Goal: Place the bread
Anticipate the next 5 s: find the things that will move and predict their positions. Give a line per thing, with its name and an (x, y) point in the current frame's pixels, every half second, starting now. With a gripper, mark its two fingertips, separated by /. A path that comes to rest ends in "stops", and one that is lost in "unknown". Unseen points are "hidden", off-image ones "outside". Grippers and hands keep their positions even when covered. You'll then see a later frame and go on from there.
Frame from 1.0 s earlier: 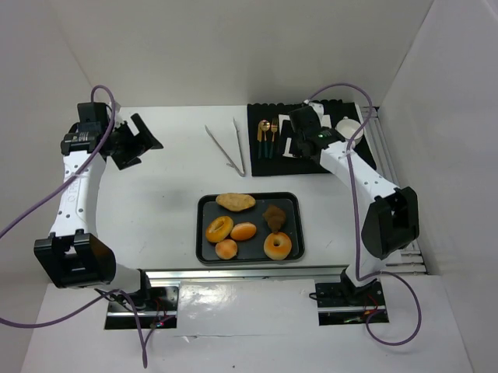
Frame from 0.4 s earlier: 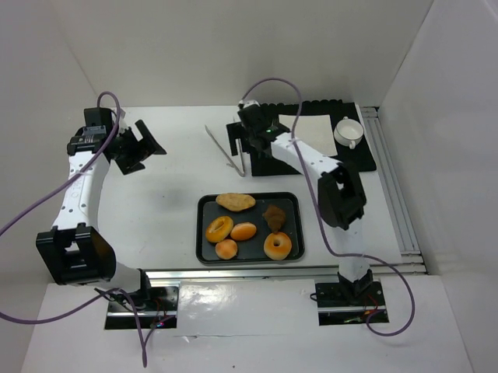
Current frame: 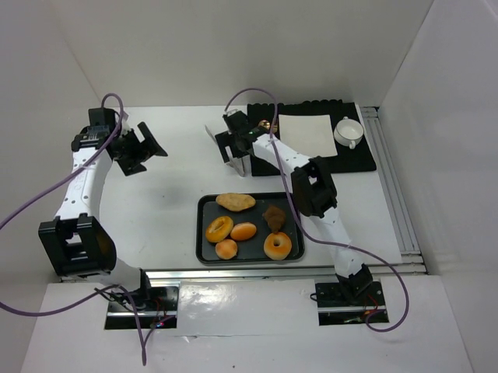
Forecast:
metal tongs: (230, 148) (230, 147) (233, 145) (239, 142) (256, 187) (272, 233) (272, 222) (273, 211) (280, 186) (316, 143) (315, 139)
oval orange bread roll: (244, 232) (244, 232) (244, 232) (244, 232) (244, 232) (243, 232) (243, 217) (244, 202) (256, 170) (310, 124) hidden
robot's right gripper: (228, 157)/(249, 150) (225, 160)/(245, 152) (229, 149)/(235, 147) (233, 143)/(238, 142) (261, 221)/(270, 218) (264, 235)/(281, 230) (261, 244)/(278, 235) (264, 233)/(275, 228) (276, 187)/(286, 184) (315, 144)/(324, 146) (308, 142)/(323, 146)

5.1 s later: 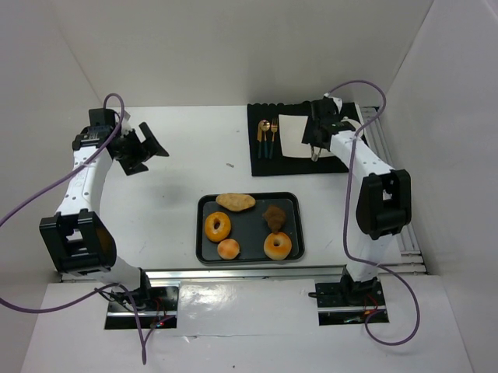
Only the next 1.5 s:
metal tongs: (315, 138) (288, 141) (256, 145) (223, 148)
robot's right gripper: (309, 140)/(324, 143) (247, 117)/(264, 117) (226, 144)/(243, 141) (220, 134)/(243, 131)

